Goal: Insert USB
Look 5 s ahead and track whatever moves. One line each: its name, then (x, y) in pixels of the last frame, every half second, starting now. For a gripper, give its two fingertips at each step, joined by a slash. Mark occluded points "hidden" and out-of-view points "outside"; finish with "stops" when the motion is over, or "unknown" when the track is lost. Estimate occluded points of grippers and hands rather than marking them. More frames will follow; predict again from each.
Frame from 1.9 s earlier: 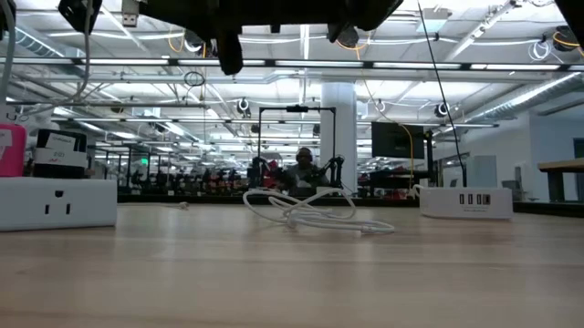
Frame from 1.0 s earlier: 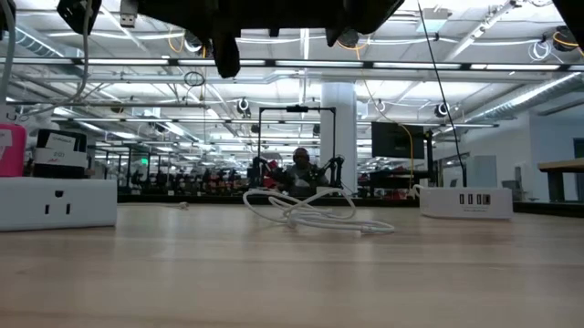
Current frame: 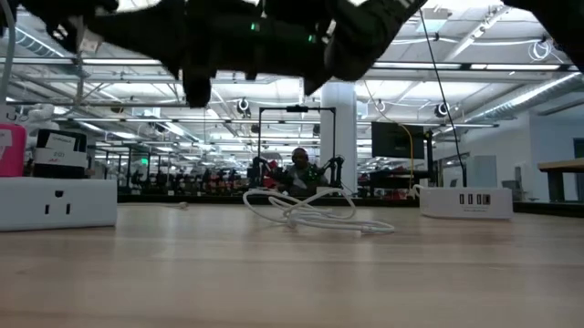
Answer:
white USB cable plug: (91, 38) (52, 89) (66, 107) (69, 109) (71, 109) (70, 109) (68, 113) (73, 129) (106, 146) (174, 151) (228, 178)
black charger: (60, 154) (60, 154) (60, 154) (61, 154) (63, 154) (63, 154) (58, 154) (50, 155) (45, 155) stops
robot's left gripper: outside (85, 24)/(84, 23) (85, 49)/(84, 48) (82, 53)/(81, 52) (79, 53)/(78, 52) (72, 53)/(71, 52) (55, 8)/outside outside outside (12, 15)/outside outside
robot's right gripper: (95, 31)/(96, 32) (53, 84)/(53, 84) (73, 118)/(73, 118) (77, 126)/(77, 126) (84, 129)/(84, 129) (84, 131)/(84, 131) (85, 129)/(85, 129) (87, 137)/(87, 137) (87, 134)/(87, 134) (149, 105)/(149, 105) (265, 176)/(265, 176)

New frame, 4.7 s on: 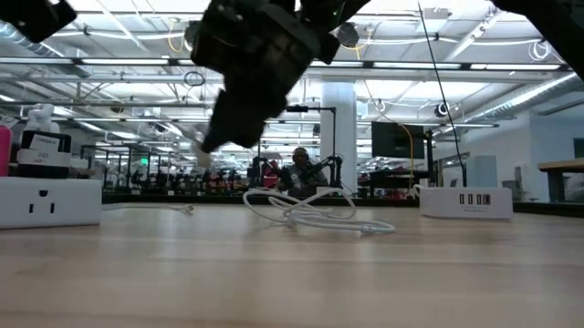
white USB cable plug: (202, 153) (245, 195) (271, 220) (272, 223) (252, 159) hidden hidden hidden hidden hidden hidden
robot's left gripper: (45, 7)/outside (106, 19)/outside (119, 32)/(103, 15) (125, 31)/(111, 16) outside outside outside outside outside outside outside
robot's right gripper: (201, 142)/(201, 142) (274, 188)/(274, 188) (281, 191)/(267, 192) (264, 236)/(258, 231) (241, 143)/(240, 143) (213, 82)/(213, 82) outside outside outside outside outside

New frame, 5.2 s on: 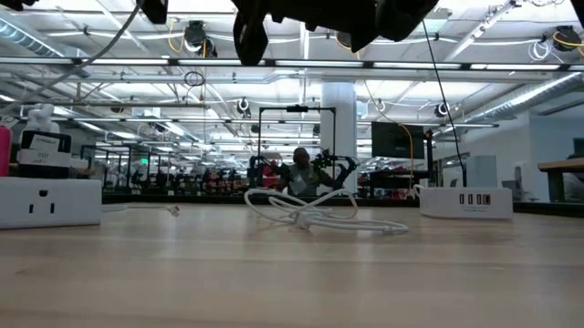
white USB cable plug: hidden hidden (198, 10) (196, 24) (195, 27) (197, 23) (197, 2) (217, 17) (229, 46) (224, 67) (218, 87)
robot's right gripper: outside outside outside/(233, 15) (203, 8)/(214, 25) (203, 26)/(204, 28) (188, 17)/(188, 17) outside (205, 8)/(205, 9) (214, 34)/(214, 34) (228, 47)/(228, 47) (207, 78)/(208, 78)

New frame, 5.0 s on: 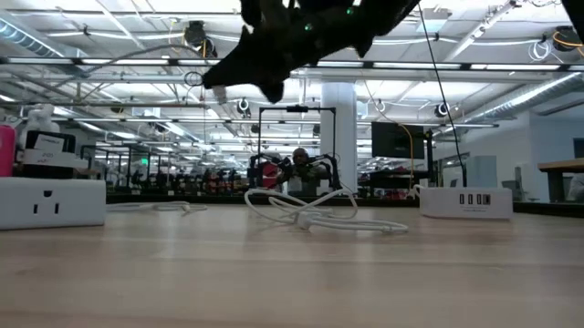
white USB cable plug: (218, 87) (174, 77) (140, 76) (124, 87) (107, 98) (110, 102) (118, 105) (122, 108) (122, 108) (122, 108) (116, 107)
white power strip: (52, 203) (68, 205) (79, 206) (81, 206) stops
black charger: (49, 155) (82, 154) (104, 153) (110, 152) stops
pink charger: (6, 150) (24, 148) (37, 147) (42, 146) stops
robot's left gripper: outside (39, 184)/(39, 184) (84, 179)/(84, 179) (87, 180)/(87, 180) (85, 182)/(85, 182) (83, 185)/(83, 185) stops
robot's right gripper: (207, 78)/(208, 78) (143, 67)/(143, 67) (123, 37)/(123, 37) (113, 62)/(113, 62) (90, 79)/(90, 79) (95, 93)/(95, 93) (103, 99)/(103, 99) (110, 106)/(110, 106) (110, 105)/(110, 105) (112, 103)/(112, 103) (96, 111)/(96, 111)

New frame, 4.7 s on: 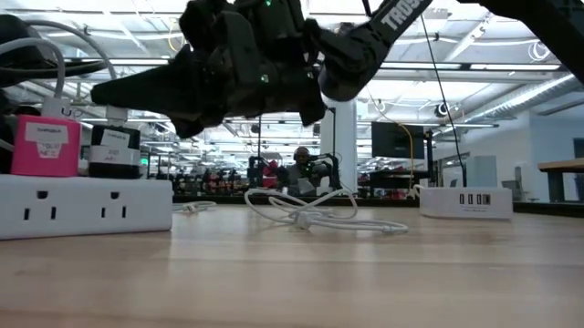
white USB cable plug: (117, 107) (116, 107) (115, 107) (115, 107) (116, 107) (116, 108) (114, 107) (124, 108) (135, 110) (146, 115) (155, 124)
white power strip: (84, 207) (83, 207) (83, 207) (83, 207) (83, 207) (83, 207) (82, 207) (87, 206) (91, 205) (96, 204) (97, 206)
black charger: (114, 151) (114, 151) (113, 151) (113, 151) (113, 151) (113, 151) (111, 151) (121, 152) (132, 152) (144, 153) (150, 156)
pink charger: (46, 146) (45, 146) (44, 146) (44, 146) (44, 146) (44, 146) (42, 145) (53, 146) (66, 146) (85, 147) (95, 149)
robot's right gripper: (100, 100)/(100, 100) (100, 126)/(100, 126) (106, 150)/(106, 150) (110, 165)/(110, 165) (108, 172)/(108, 172) (112, 176)/(112, 176) (107, 175)/(107, 175) (115, 170)/(115, 170) (129, 138)/(129, 138) (135, 129)/(136, 129) (139, 136)/(144, 144)

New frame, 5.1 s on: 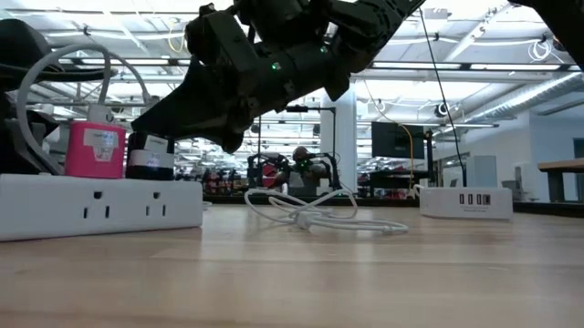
white USB cable plug: (156, 125) (160, 126) (171, 123) (163, 115) (159, 104) (155, 93) (152, 81) (156, 9) (169, 13) (208, 53) (198, 36)
white power strip: (97, 206) (93, 207) (92, 207) (94, 208) (94, 209) (93, 209) (92, 209) (80, 210) (68, 211) (64, 211) (62, 211)
black charger: (151, 156) (138, 153) (135, 152) (136, 150) (133, 148) (129, 147) (125, 146) (94, 143) (57, 137) (50, 136) (43, 135)
pink charger: (96, 149) (73, 147) (68, 146) (65, 143) (59, 142) (53, 141) (47, 140) (26, 136) (8, 133) (5, 133) hidden
robot's left gripper: (72, 193)/(72, 193) (68, 196)/(68, 196) (68, 195)/(68, 195) (57, 201)/(57, 201) (62, 207)/(62, 207) (61, 208)/(61, 208) (63, 205)/(63, 205) (73, 132)/(64, 129) (74, 130)/(47, 115) (103, 83)/(92, 71) (134, 53)/(138, 36)
robot's right gripper: (140, 132)/(145, 140) (150, 97)/(154, 109) (169, 123)/(170, 129) (172, 50)/(164, 66) (142, 80)/(137, 98) (139, 59)/(132, 82) (121, 86)/(120, 88) outside outside (206, 44)/(206, 44) (240, 38)/(240, 38)

